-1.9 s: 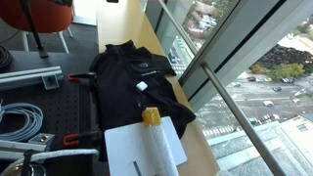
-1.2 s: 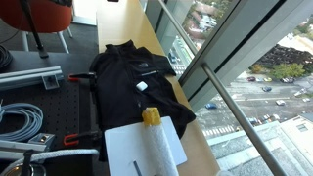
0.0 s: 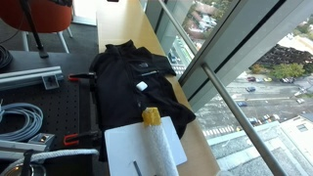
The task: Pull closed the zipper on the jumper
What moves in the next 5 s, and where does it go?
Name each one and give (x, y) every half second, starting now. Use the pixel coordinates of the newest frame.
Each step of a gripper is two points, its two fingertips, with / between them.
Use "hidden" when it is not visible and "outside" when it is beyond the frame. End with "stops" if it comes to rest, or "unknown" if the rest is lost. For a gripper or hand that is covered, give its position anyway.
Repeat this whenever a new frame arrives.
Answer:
gripper: (112, 1)/outside (112, 1)/outside (122, 16)/outside (132, 60)/(121, 41) (142, 90)/(132, 71) (148, 95)/(137, 79) (146, 99)/(136, 84) (145, 102)/(135, 88) (145, 105)/(136, 90) (144, 103)/(135, 89) (142, 105)/(133, 90)

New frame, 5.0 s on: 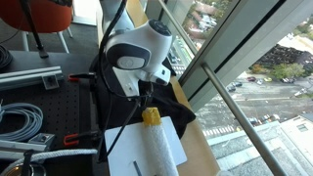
jumper zipper pull: (139, 105) (139, 105) (139, 105) (140, 102) (137, 93) (134, 82) (129, 69) (126, 58) (123, 53) (120, 47) (119, 46)
gripper: (142, 105)/(133, 90) (140, 104)/(135, 95) (137, 103)/(136, 102) (140, 101)/(140, 100) (138, 93)/(137, 93) (133, 82)/(133, 82) (129, 68)/(129, 68) (125, 57)/(125, 57) (121, 51)/(121, 51) (119, 45)/(119, 45) (120, 45)/(120, 45)

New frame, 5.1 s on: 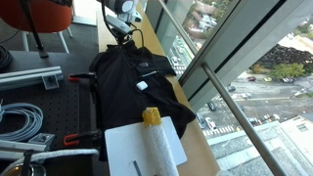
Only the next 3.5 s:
gripper: (120, 45)/(120, 45) (118, 44)/(118, 44) (120, 47)/(120, 47) (124, 54)/(117, 51) (142, 59)/(127, 50) (156, 63)/(140, 49) (157, 39)/(140, 24) (154, 37)/(137, 21)

